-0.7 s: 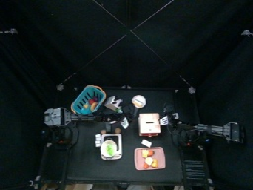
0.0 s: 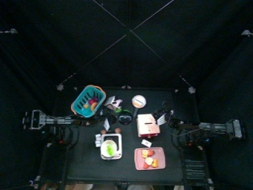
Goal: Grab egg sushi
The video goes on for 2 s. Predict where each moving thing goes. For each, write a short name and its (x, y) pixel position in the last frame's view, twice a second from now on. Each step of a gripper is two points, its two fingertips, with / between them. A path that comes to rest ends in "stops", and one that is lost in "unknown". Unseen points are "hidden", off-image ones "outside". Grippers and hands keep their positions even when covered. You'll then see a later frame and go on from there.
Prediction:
left gripper: (117, 121)/(117, 119) (108, 120)/(108, 117) (109, 119)/(109, 117) stops
right gripper: (155, 123)/(153, 115) (149, 117)/(149, 109) (144, 107)/(145, 100) (135, 106)/(136, 100) (134, 106)/(135, 100)

